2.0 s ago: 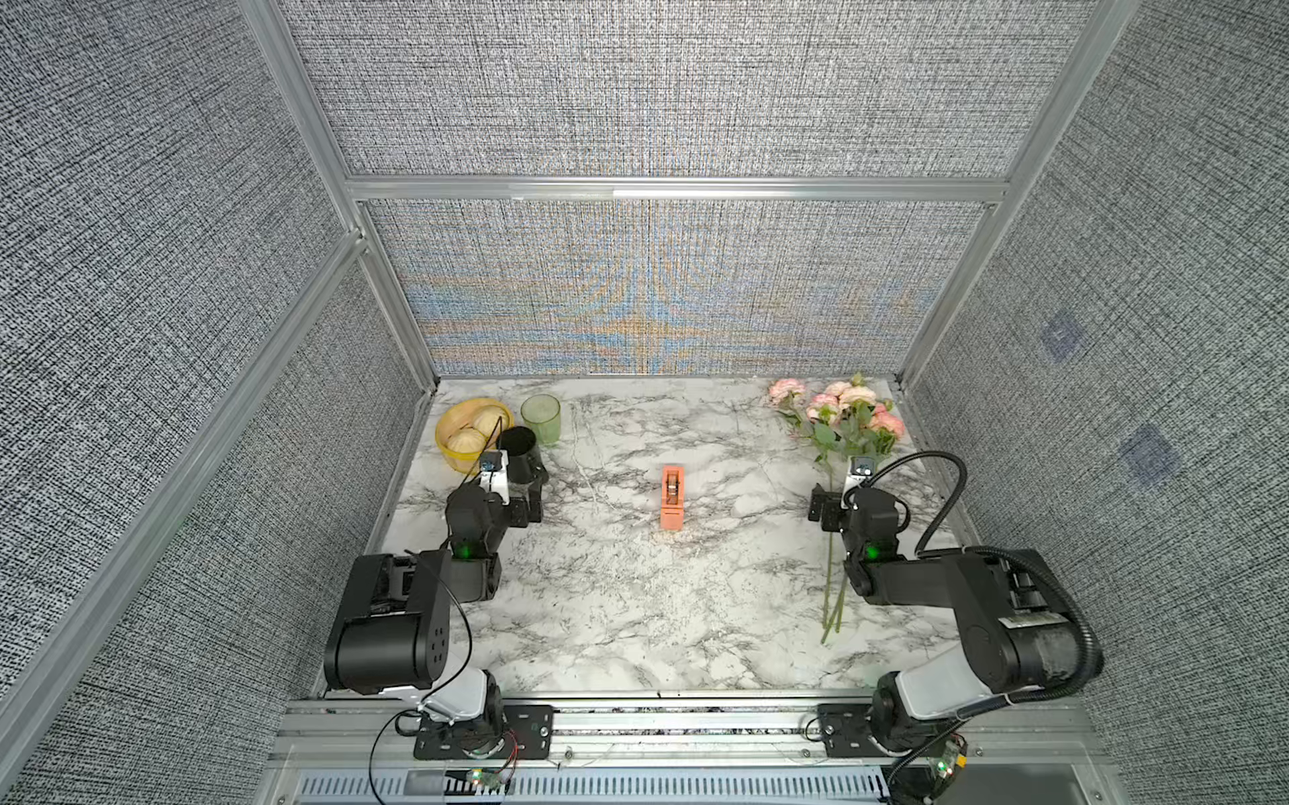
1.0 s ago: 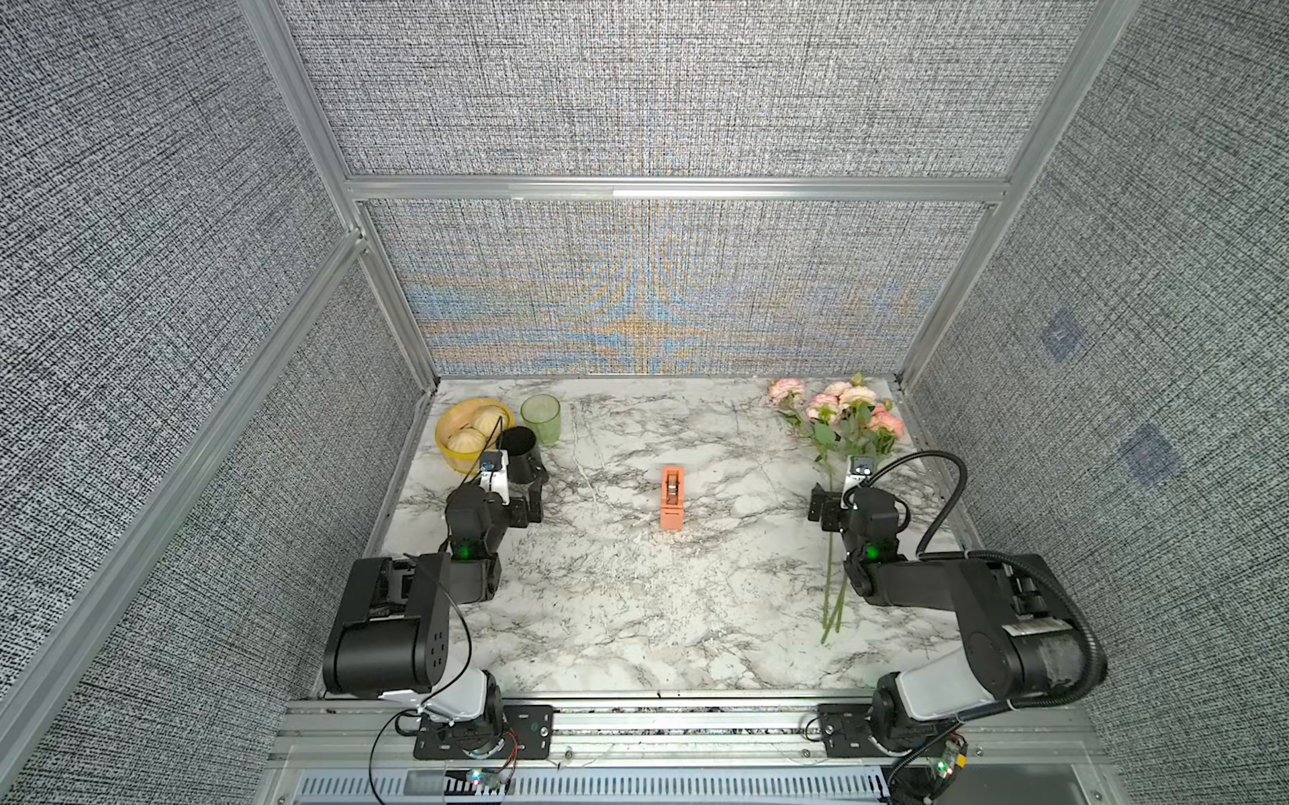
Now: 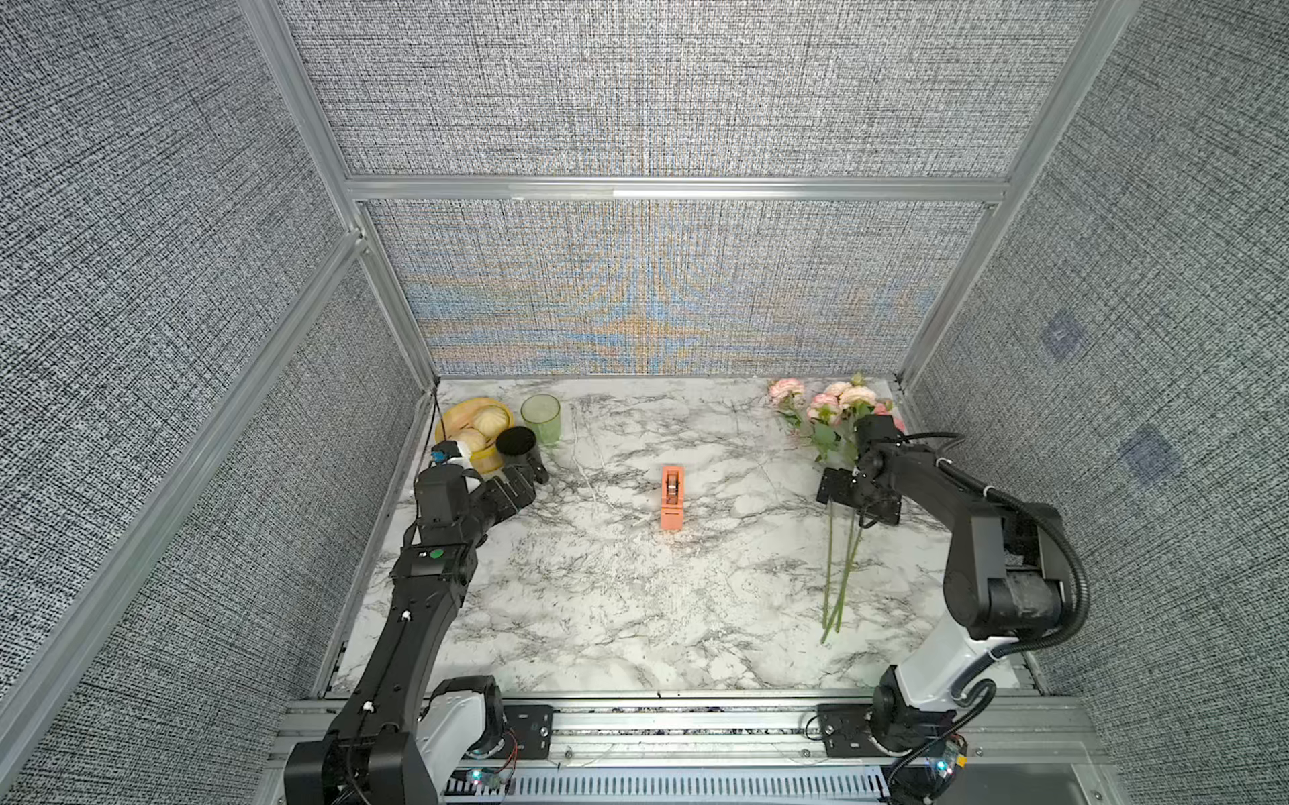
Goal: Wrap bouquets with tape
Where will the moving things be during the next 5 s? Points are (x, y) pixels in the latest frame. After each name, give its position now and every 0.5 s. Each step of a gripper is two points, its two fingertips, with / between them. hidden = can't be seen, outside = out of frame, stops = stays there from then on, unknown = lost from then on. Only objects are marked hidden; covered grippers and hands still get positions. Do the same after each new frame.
pink flower bouquet: (838, 443) (838, 443) (832, 439) (802, 427) (760, 415) (625, 450) (563, 579) stops
robot's left gripper: (486, 492)/(528, 469) (492, 498)/(534, 477) (495, 489)/(532, 471) (483, 483)/(520, 463) (467, 489)/(509, 464) (429, 480)/(478, 452) (433, 489)/(484, 463) (471, 480)/(517, 459) (500, 471)/(543, 457) (601, 466)/(633, 462) (651, 481)/(664, 477)
robot's right gripper: (826, 499)/(874, 515) (827, 498)/(862, 509) (829, 501)/(835, 501) (815, 476)/(816, 476) (793, 451)/(795, 451) (678, 488)/(679, 486) (644, 566)/(644, 564) (653, 573)/(651, 557) (661, 562)/(663, 526) (684, 503)/(703, 505) (674, 501)/(684, 504)

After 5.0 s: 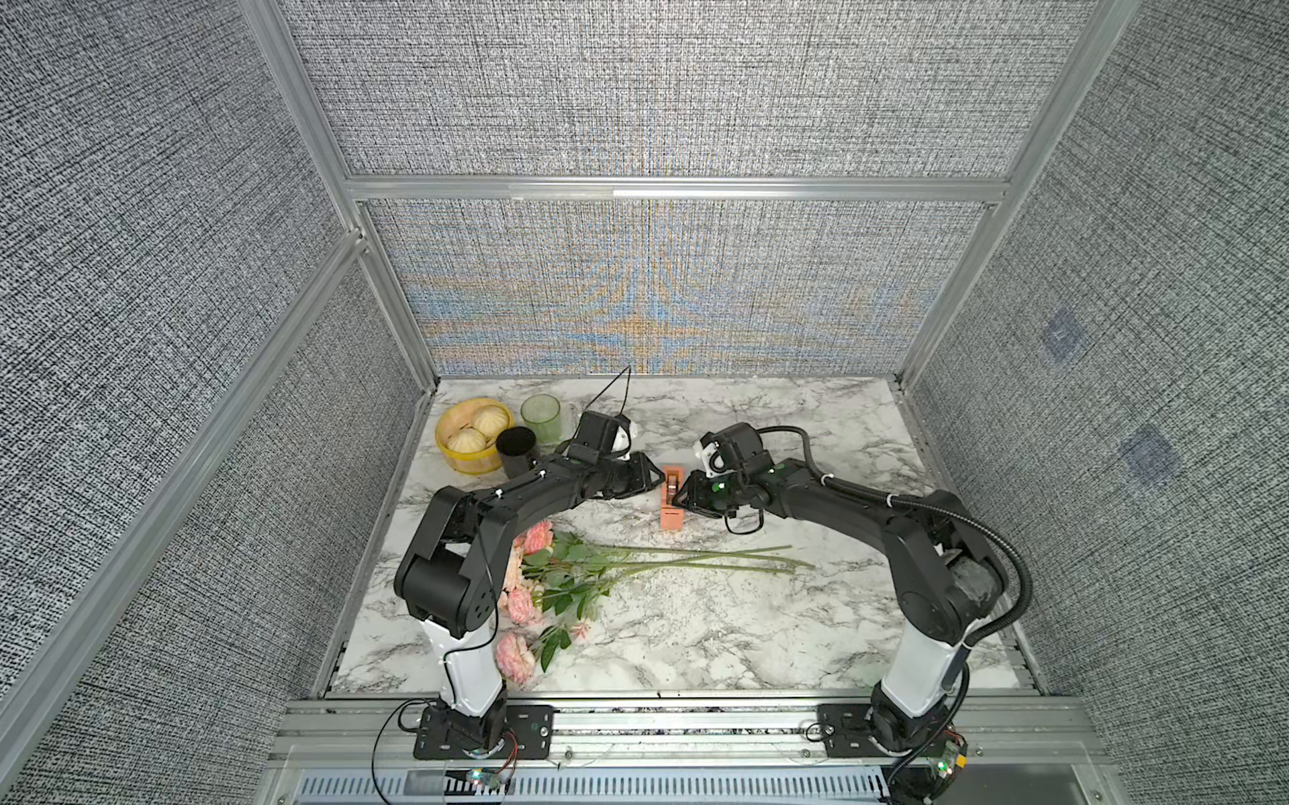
robot's left gripper: (652, 481)/(664, 478) (658, 488)/(665, 485) (662, 487)/(666, 485) (663, 485)/(666, 484) (662, 486)/(664, 485) (662, 487)/(665, 486) (662, 487)/(664, 486) (661, 487)/(664, 486) (661, 488)/(664, 487) (660, 490)/(665, 488) (621, 469)/(641, 467)
robot's right gripper: (673, 501)/(683, 504) (671, 501)/(680, 503) (668, 500)/(675, 502) (671, 500)/(674, 501) (671, 499)/(671, 499) (670, 498)/(671, 498) (669, 496)/(670, 496) (671, 504)/(672, 504) (673, 517)/(674, 517) (677, 535)/(677, 535) (676, 541)/(677, 541)

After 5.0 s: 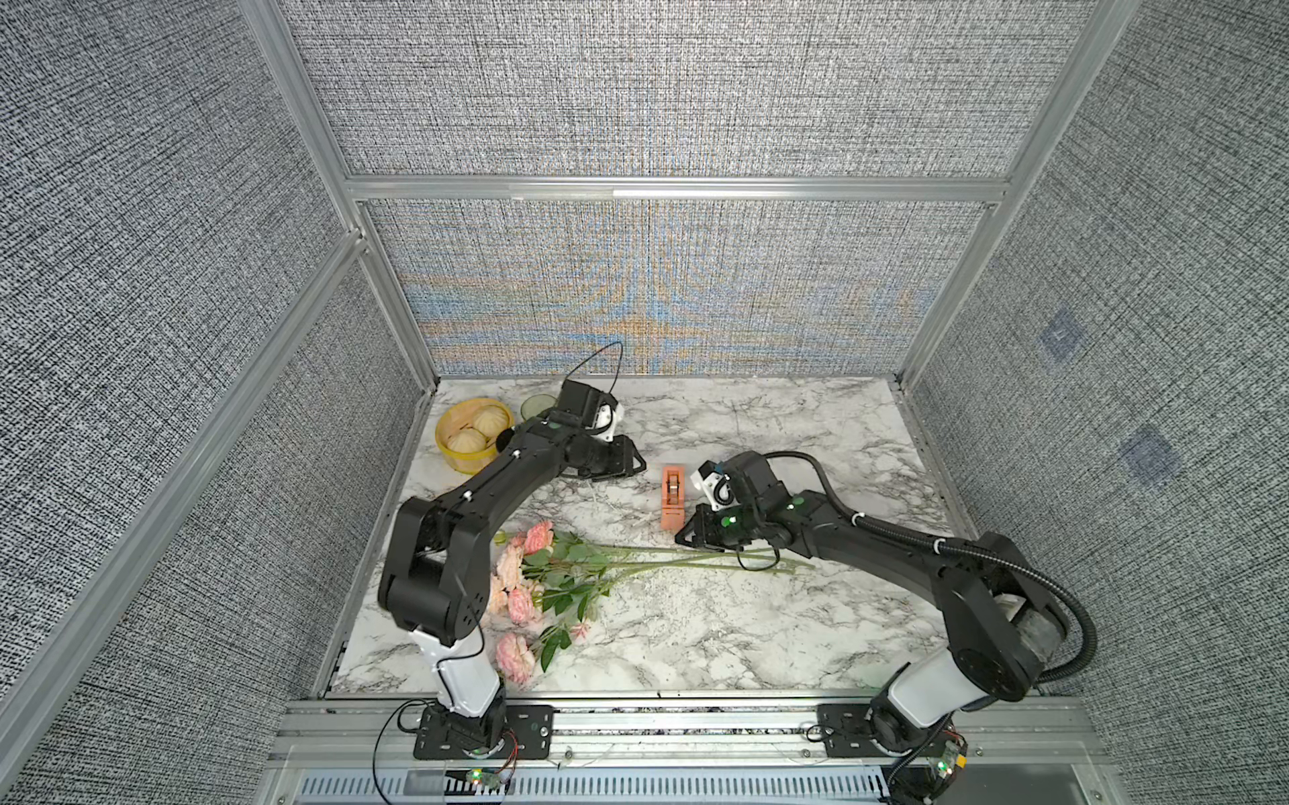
robot's left gripper: (627, 469)/(645, 466) (610, 523)/(636, 563) (621, 543)/(627, 592) (621, 545)/(624, 578) (624, 551)/(625, 563) (626, 534)/(629, 563) (630, 542)/(634, 572) (636, 553)/(636, 559) stops
robot's right gripper: (676, 539)/(676, 539) (676, 551)/(676, 552) (676, 557)/(677, 557) (675, 562)/(676, 563) (674, 566)/(674, 567) (674, 567)/(674, 567) (674, 567)/(674, 567) (674, 568)/(674, 569) (673, 570)/(673, 570) (676, 572)/(683, 572) (692, 598)/(708, 593)

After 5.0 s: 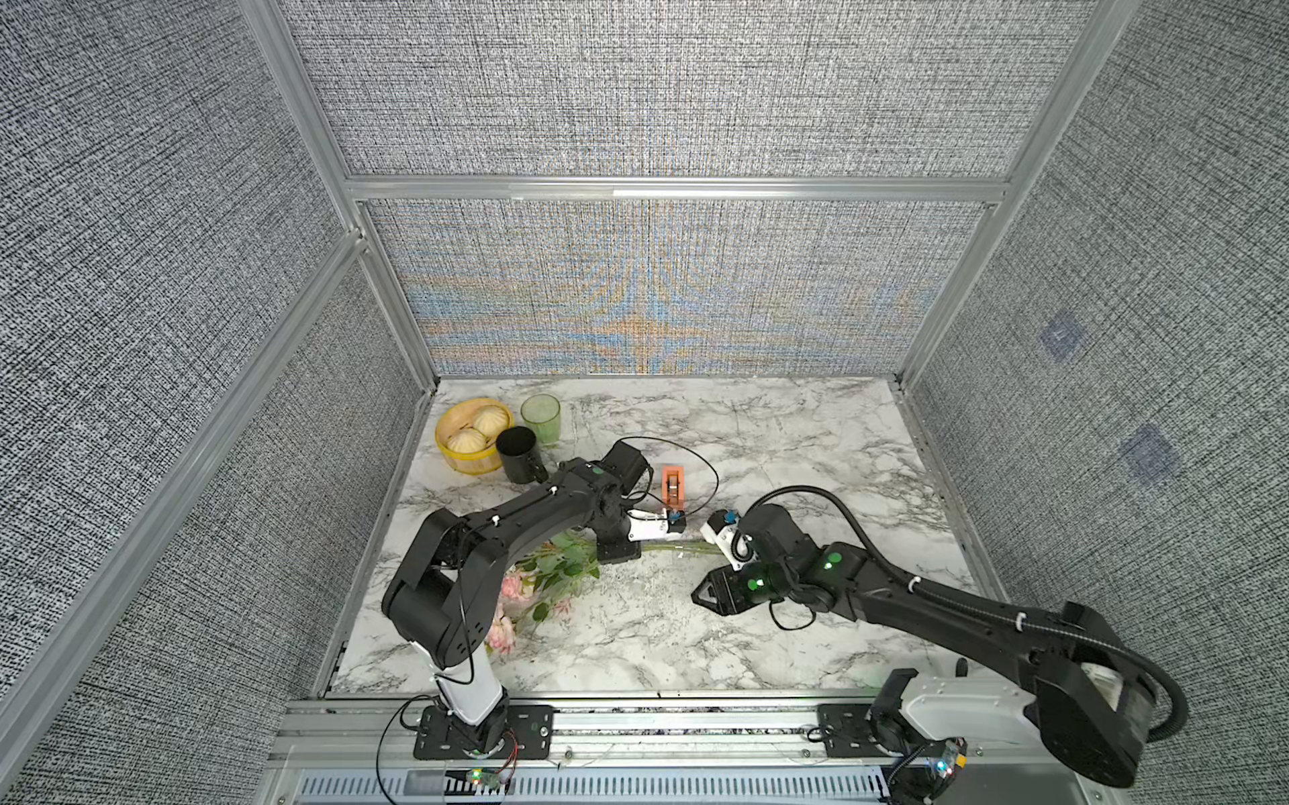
robot's left gripper: (633, 552)/(633, 557) (635, 551)/(635, 555) (635, 550)/(635, 554) (636, 548)/(637, 552) (635, 550)/(636, 554) (640, 549)/(640, 553) (637, 539)/(638, 556) (608, 468)/(630, 521) (615, 467)/(641, 513) (627, 492)/(642, 533) (629, 517)/(635, 538)
robot's right gripper: (692, 599)/(708, 593) (715, 582)/(726, 562) (694, 554)/(700, 529) (684, 552)/(686, 525) (677, 549)/(678, 527) (677, 543)/(677, 529) (676, 532)/(676, 530) (675, 528)/(675, 526) (668, 513)/(669, 512) stops

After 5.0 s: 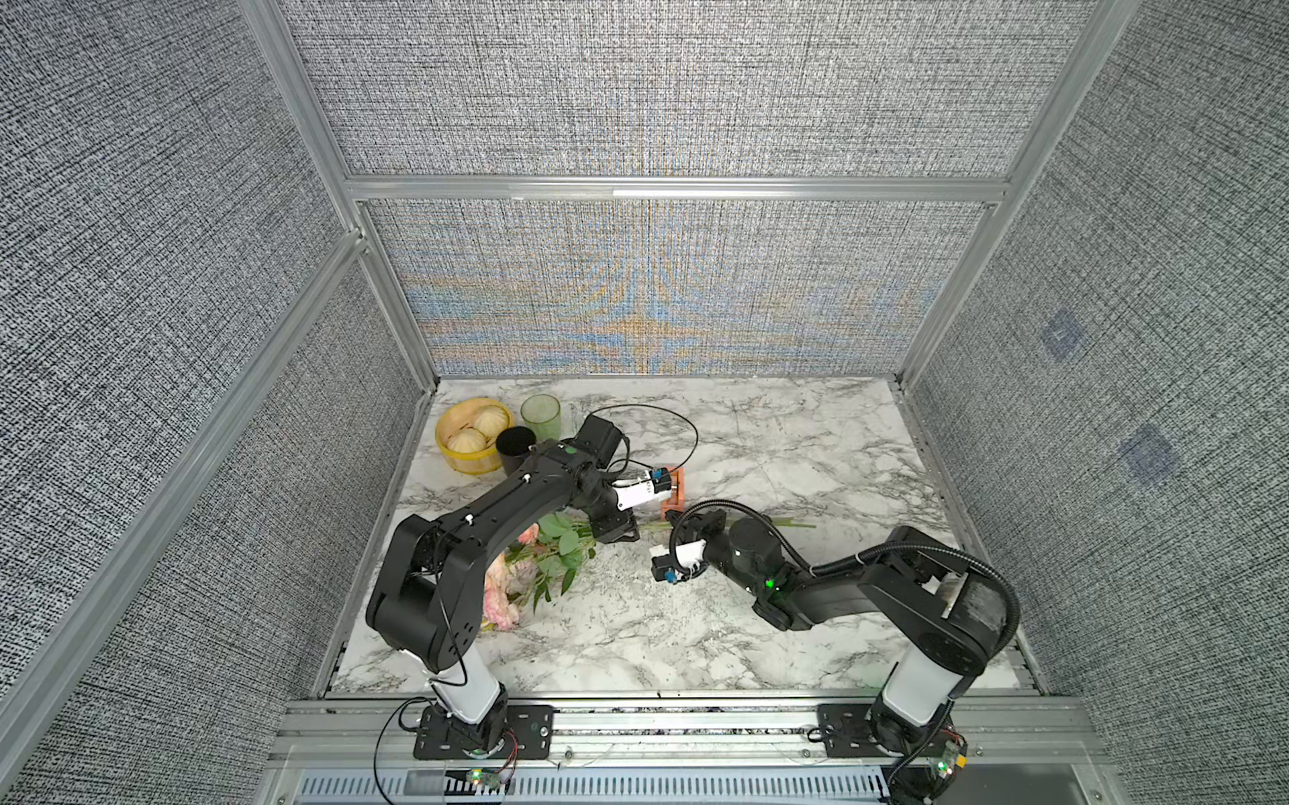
pink flower bouquet: (554, 549) (550, 549) (548, 547) (552, 529) (554, 513) stops
robot's left gripper: (629, 517)/(635, 538) (632, 528)/(632, 531) (634, 520)/(635, 523) (635, 517)/(635, 521) (641, 497)/(641, 501) (642, 496)/(642, 500) (633, 492)/(635, 506) (622, 479)/(630, 500) (624, 469)/(635, 499) (633, 495)/(639, 525) (639, 498)/(642, 511)
robot's right gripper: (668, 514)/(668, 513) (668, 520)/(670, 510) (688, 563)/(697, 520) (713, 486)/(733, 471) (701, 509)/(710, 502) (700, 518)/(704, 512) (697, 512)/(698, 511) (692, 507)/(693, 505) (689, 514)/(689, 511) (685, 501)/(685, 498) (683, 492)/(683, 490)

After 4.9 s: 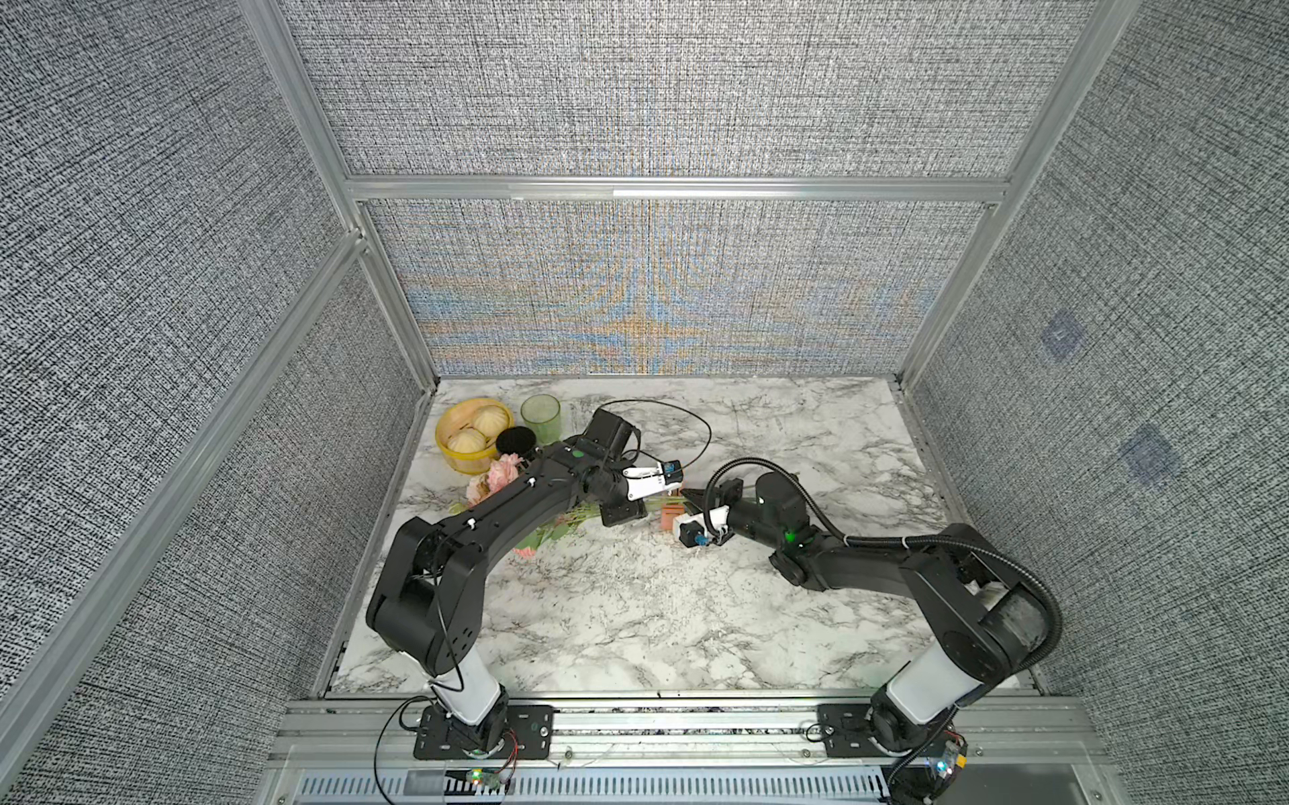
pink flower bouquet: (550, 505) (550, 508) (546, 498) (544, 483) (544, 477) (544, 480) (546, 481) (545, 483) (535, 489) (534, 498) (541, 504)
robot's left gripper: (639, 493)/(643, 515) (638, 503)/(639, 508) (640, 499)/(640, 504) (644, 485)/(644, 489) (647, 477)/(647, 482) (648, 479)/(649, 484) (644, 468)/(648, 487) (629, 457)/(636, 478) (638, 485)/(643, 514) (636, 481)/(641, 508) (636, 494)/(638, 504)
robot's right gripper: (682, 495)/(682, 492) (682, 490)/(683, 487) (700, 514)/(710, 475) (712, 481)/(722, 465) (707, 499)/(710, 487) (703, 497)/(703, 496) (700, 495)/(700, 494) (700, 504)/(700, 502) (692, 502)/(692, 500) stops

